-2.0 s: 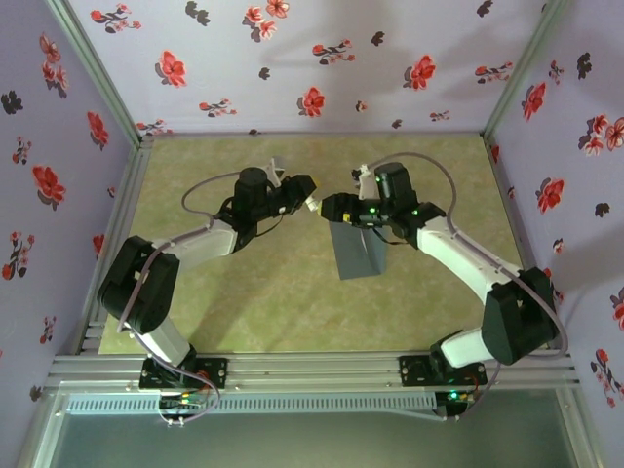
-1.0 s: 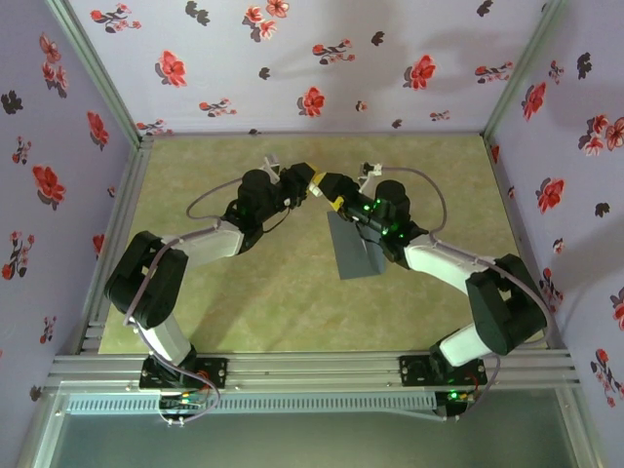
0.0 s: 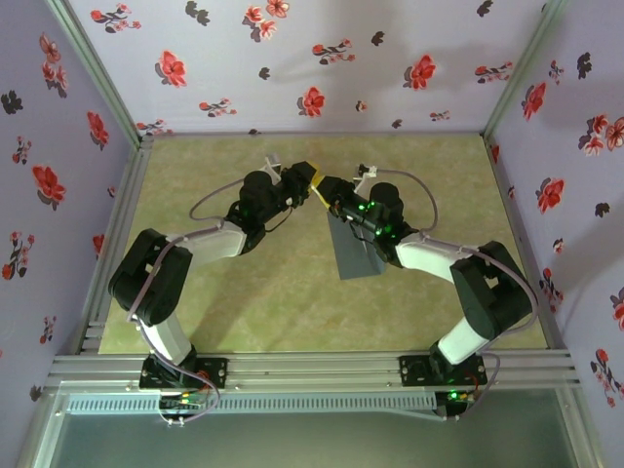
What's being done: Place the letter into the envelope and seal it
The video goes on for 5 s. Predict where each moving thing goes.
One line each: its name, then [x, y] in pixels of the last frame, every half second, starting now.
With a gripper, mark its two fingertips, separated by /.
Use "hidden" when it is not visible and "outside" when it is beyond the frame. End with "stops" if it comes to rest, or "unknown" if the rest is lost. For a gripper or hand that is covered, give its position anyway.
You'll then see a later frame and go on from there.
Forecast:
white glue stick: [313, 185] [313, 185] [321, 190] [354, 189] [366, 219] [366, 239] [362, 246] [361, 247] [361, 243] [361, 235] [359, 232]
robot's left gripper: [318, 173]/[319, 167] [317, 173]/[318, 167] [314, 180]/[321, 164] [296, 155]/[312, 146] [322, 207]/[322, 207] [333, 208]/[333, 208] [333, 215]/[334, 214] stops
robot's right gripper: [314, 182]/[317, 189] [314, 183]/[316, 187] [324, 186]/[326, 190] [364, 181]/[370, 184] [369, 225]/[376, 225] [363, 237]/[371, 236] [359, 245]/[366, 244] [358, 246]/[365, 244] [358, 243]/[365, 241] [359, 232]/[365, 230] [359, 231]/[365, 229]

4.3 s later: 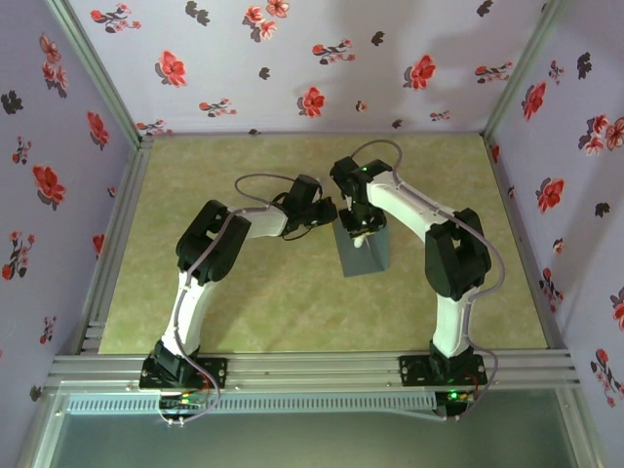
white glue stick: [362, 237] [360, 233] [358, 230] [356, 226] [362, 236] [365, 242] [363, 242] [353, 227] [354, 226] [358, 228] [363, 233]

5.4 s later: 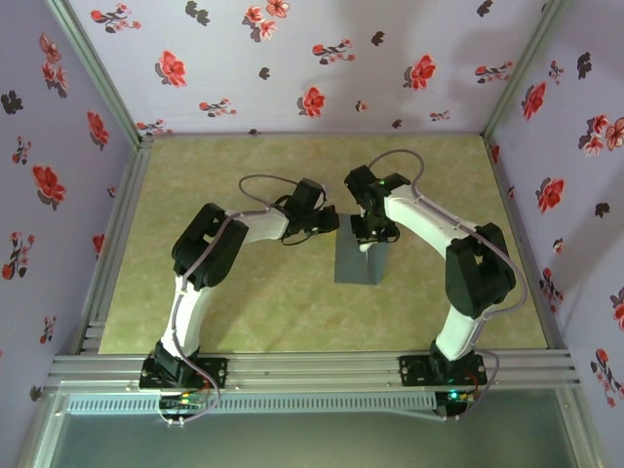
white glue stick: [368, 244] [367, 244] [366, 246] [362, 233] [364, 223] [367, 214] [363, 237] [363, 245] [364, 253] [360, 237] [363, 232]
robot's right gripper: [366, 241]/[373, 240] [365, 241]/[372, 241] [363, 243]/[370, 243] [361, 231]/[368, 231] [359, 221]/[366, 221] [366, 212]/[373, 212] [362, 233]/[369, 233] [362, 252]/[369, 251] [362, 250]/[369, 249] [359, 237]/[366, 237] [363, 223]/[370, 223]

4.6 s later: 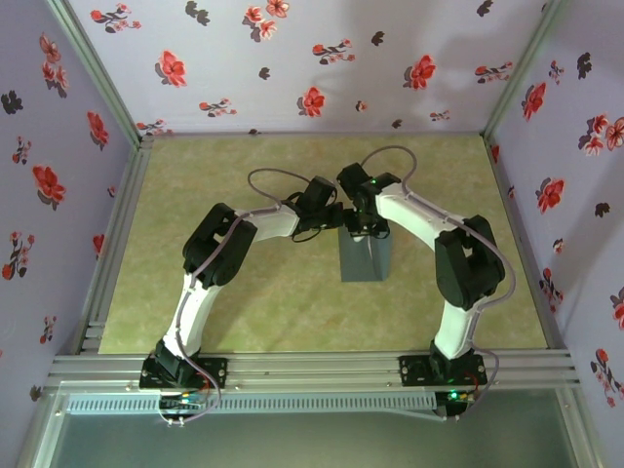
white glue stick: [360, 234] [364, 231] [367, 229] [369, 238] [367, 246] [367, 231] [371, 217] [381, 200] [386, 184] [359, 171] [329, 169]
robot's left gripper: [341, 219]/[341, 219] [341, 219]/[341, 219] [341, 219]/[341, 219] [340, 219]/[341, 219] [340, 219]/[341, 219] [340, 219]/[341, 219] [340, 219]/[341, 219] [331, 220]/[343, 218] [311, 191]/[338, 183] [279, 192]/[302, 173] [283, 202]/[298, 175]
robot's right gripper: [359, 233]/[366, 233] [363, 223]/[370, 222] [372, 221]/[379, 221] [364, 248]/[371, 247] [365, 249]/[372, 248] [365, 229]/[372, 229] [366, 213]/[373, 213] [380, 200]/[387, 201] [390, 186]/[397, 188] [362, 176]/[367, 179] [327, 174]/[331, 177]

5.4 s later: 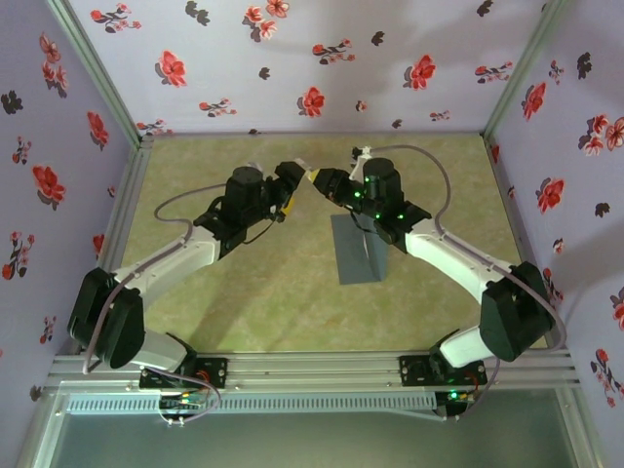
white glue stick: [306, 170] [304, 174] [302, 177] [301, 179] [295, 182] [303, 200] [327, 229] [336, 239] stops
robot's left gripper: [293, 197]/[303, 171] [301, 186]/[306, 165] [306, 177]/[307, 166] [307, 175]/[308, 167] [291, 165]/[294, 158] [304, 199]/[310, 195] [339, 227]/[345, 224] [342, 236]/[348, 233] stops
robot's right gripper: [314, 177]/[318, 179] [308, 181]/[312, 184] [305, 182]/[309, 185] [305, 182]/[310, 186] [325, 183]/[335, 189] [391, 204]/[391, 204] [399, 228]/[400, 228] [396, 234]/[397, 234] [391, 238]/[391, 238] [374, 236]/[375, 236] [359, 240]/[360, 240]

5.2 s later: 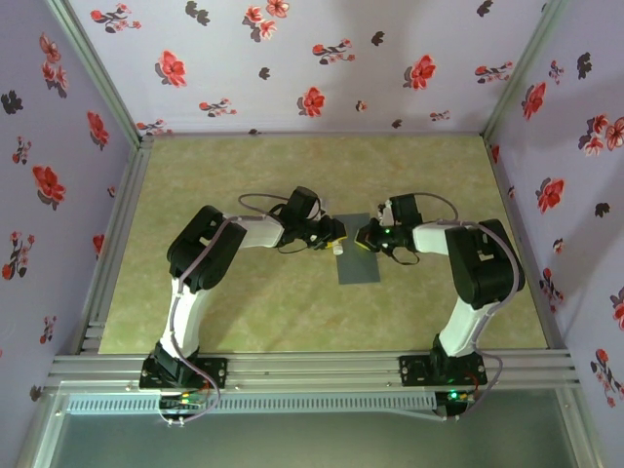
robot's right gripper: [356, 240]/[356, 240] [354, 242]/[354, 242] [354, 243]/[354, 243] [354, 243]/[354, 243] [354, 238]/[354, 238] [357, 247]/[357, 247] [357, 252]/[357, 252] [356, 253]/[357, 254] [355, 252]/[355, 252] [358, 251]/[358, 251] [371, 244]/[372, 245]

